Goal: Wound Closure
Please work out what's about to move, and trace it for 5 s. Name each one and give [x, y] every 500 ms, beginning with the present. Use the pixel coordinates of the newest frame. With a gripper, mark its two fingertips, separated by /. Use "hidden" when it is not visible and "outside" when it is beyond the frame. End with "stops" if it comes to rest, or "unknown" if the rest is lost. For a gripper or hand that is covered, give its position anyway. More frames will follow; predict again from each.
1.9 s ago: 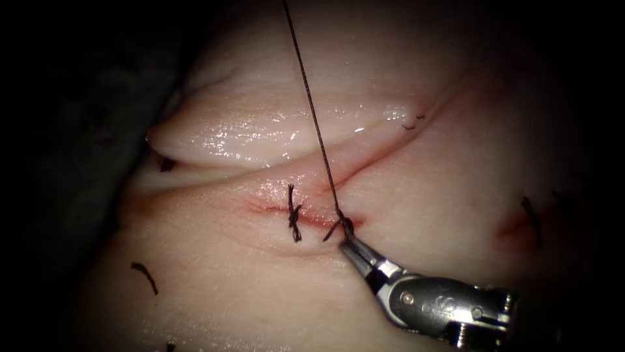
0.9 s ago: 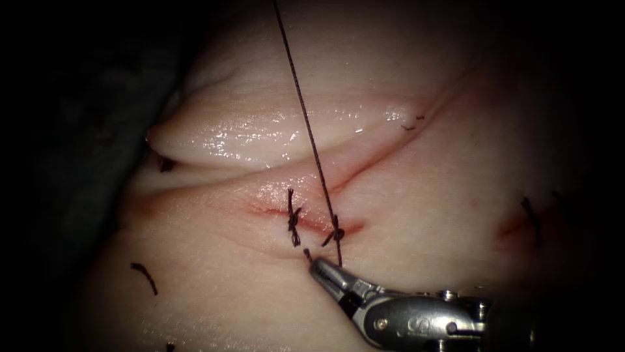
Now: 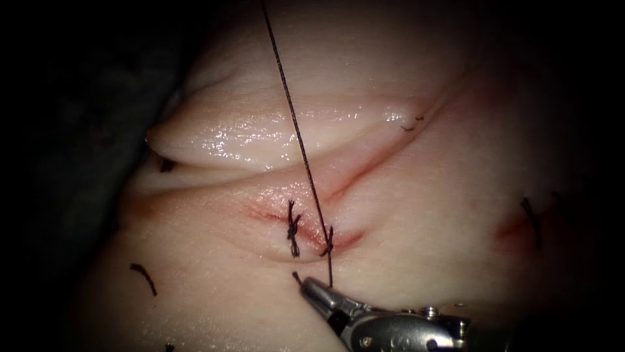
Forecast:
black suture thread: [302, 149] [300, 154] [299, 158] [298, 166] [299, 174] [287, 173] [265, 164] [239, 158] [225, 171] [210, 183] [194, 190]
right gripper: [301, 288]/[308, 279] [304, 298]/[310, 289] [306, 308]/[313, 299] [308, 319]/[314, 310] [308, 331]/[314, 321] [326, 328]/[332, 317] [356, 316]/[362, 303] [383, 310]/[396, 277] [271, 270]/[279, 248] [159, 231]/[162, 220] [101, 185]/[104, 176]

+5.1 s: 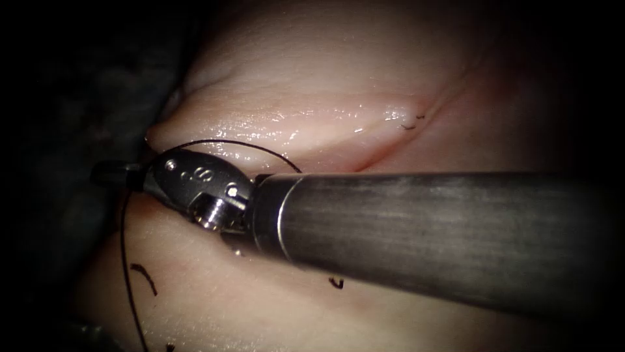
black suture thread: [190, 191] [212, 167] [249, 186] [303, 210] [308, 190] [308, 183] [294, 204] [281, 225] [275, 242] [296, 246] [317, 249]
curved suture needle: hidden hidden hidden [223, 337] [225, 282] [232, 254] [235, 277] [237, 300] [239, 318] hidden hidden
left gripper: outside outside [242, 286]/[242, 300] [256, 192]/[259, 202] [268, 122]/[270, 133] [276, 93]/[278, 105] [247, 147]/[249, 159] [218, 202]/[219, 214] [195, 245]/[195, 258] outside outside
right gripper: [92, 176]/[95, 166] [137, 124]/[140, 113] [171, 114]/[173, 101] [242, 183]/[242, 172] [286, 231]/[282, 219] [294, 280]/[287, 267] [309, 259]/[302, 247] [323, 238]/[318, 228] [334, 216]/[329, 207] [329, 191]/[325, 182] [324, 166]/[320, 156]

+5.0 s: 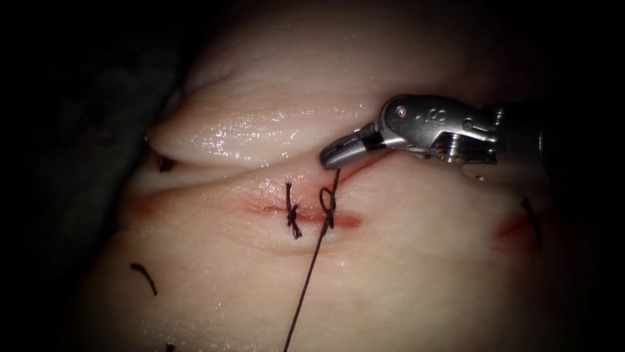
black suture thread: [317, 249] [321, 247] [324, 244] [326, 241] [321, 241] [305, 249] [283, 259] [240, 242] [217, 230] [215, 235] [213, 230]
curved suture needle: hidden hidden hidden hidden hidden hidden [237, 301] [171, 266] [109, 227] [88, 247] [98, 293]
left gripper: outside outside outside outside outside outside [222, 159]/[229, 179] [137, 126]/[145, 141] [57, 106]/[63, 119] [34, 142]/[39, 154] [33, 181]/[37, 203]
right gripper: [324, 166]/[320, 156] [325, 158]/[321, 148] [326, 149]/[323, 141] [328, 143]/[325, 134] [340, 137]/[338, 104] [350, 194]/[355, 137] [356, 293]/[369, 221] [279, 327]/[287, 261] [238, 322]/[242, 265] [219, 304]/[222, 251] [250, 288]/[252, 279]

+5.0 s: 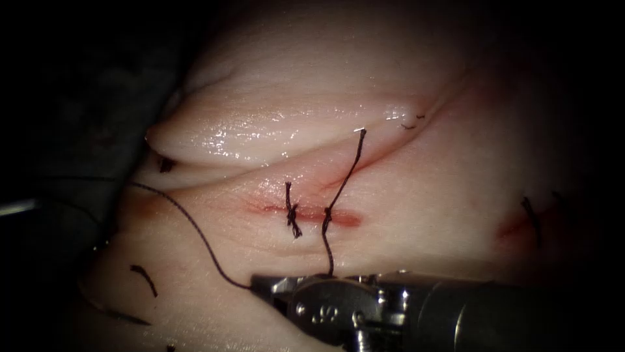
black suture thread: [213, 230] [219, 218] [238, 205] [234, 203] [234, 203] [234, 203] [234, 202] [240, 201] [254, 203] [262, 207] [270, 211]
curved suture needle: [98, 293] hidden [55, 314] [59, 318] [59, 318] [59, 318] [59, 318] [59, 318] hidden hidden hidden
left gripper: [33, 181]/[37, 203] outside outside [63, 145]/[112, 269] [205, 125]/[248, 247] [206, 135]/[223, 234] [190, 140]/[199, 205] [194, 152]/[197, 176] [183, 140]/[186, 153] [223, 132]/[227, 146] [263, 125]/[268, 139]
right gripper: [250, 288]/[252, 279] [325, 249]/[328, 239] [388, 240]/[392, 230] [360, 249]/[365, 239] [354, 249]/[359, 239] [352, 250]/[357, 240] [353, 250]/[357, 240] [351, 262]/[360, 236] [347, 294]/[369, 228] [337, 264]/[353, 216] [328, 234]/[337, 204]

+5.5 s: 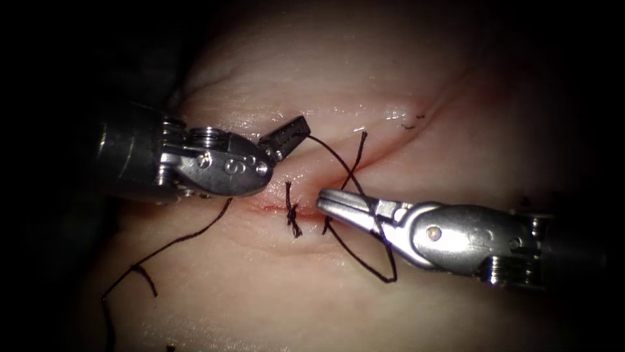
black suture thread: [278, 215] [293, 223] [303, 226] [301, 223] [299, 217] [297, 211] [294, 204] [281, 197] [262, 173] [259, 143] [259, 135]
curved suture needle: [108, 337] [106, 337] [102, 337] [102, 337] [103, 336] [102, 335] [99, 333] [98, 332] [105, 325] [124, 301] [143, 267]
left gripper: [304, 117]/[310, 132] [315, 158]/[322, 171] [320, 190]/[327, 202] [324, 196]/[331, 208] [326, 190]/[332, 203] [317, 183]/[323, 196] [301, 176]/[307, 188] [280, 152]/[286, 164] [264, 90]/[268, 102] [264, 42]/[267, 54] outside
right gripper: [318, 203]/[321, 193] [323, 174]/[330, 163] [326, 164]/[346, 149] [327, 164]/[357, 146] [337, 157]/[375, 142] [340, 152]/[372, 140] [338, 148]/[355, 139] [333, 158]/[342, 151] [327, 195]/[336, 188] [325, 230]/[333, 222] [322, 246]/[329, 238]

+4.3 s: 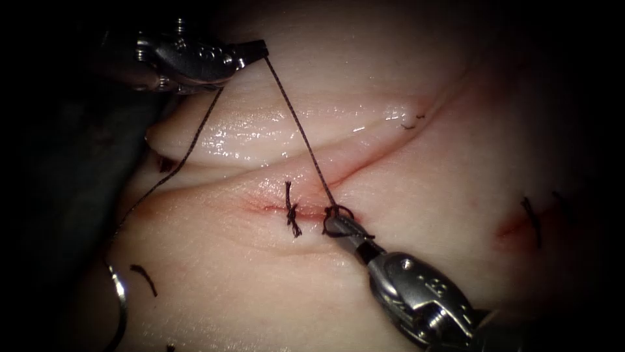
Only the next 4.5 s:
black suture thread: [259, 147] [259, 139] [259, 130] [259, 122] [262, 125] [266, 129] [269, 131] [271, 129] stops
curved suture needle: [117, 315] [135, 281] [154, 246] [172, 212] [172, 214] [174, 219] [176, 226] [177, 236] [178, 245] [179, 249]
right gripper: [326, 223]/[334, 215] [323, 240]/[331, 231] [320, 256]/[327, 248] [316, 273]/[324, 264] [327, 280]/[335, 272] [328, 260]/[360, 231] [319, 238]/[367, 196] [298, 218]/[344, 177] [276, 198]/[321, 157] [262, 186]/[306, 148]

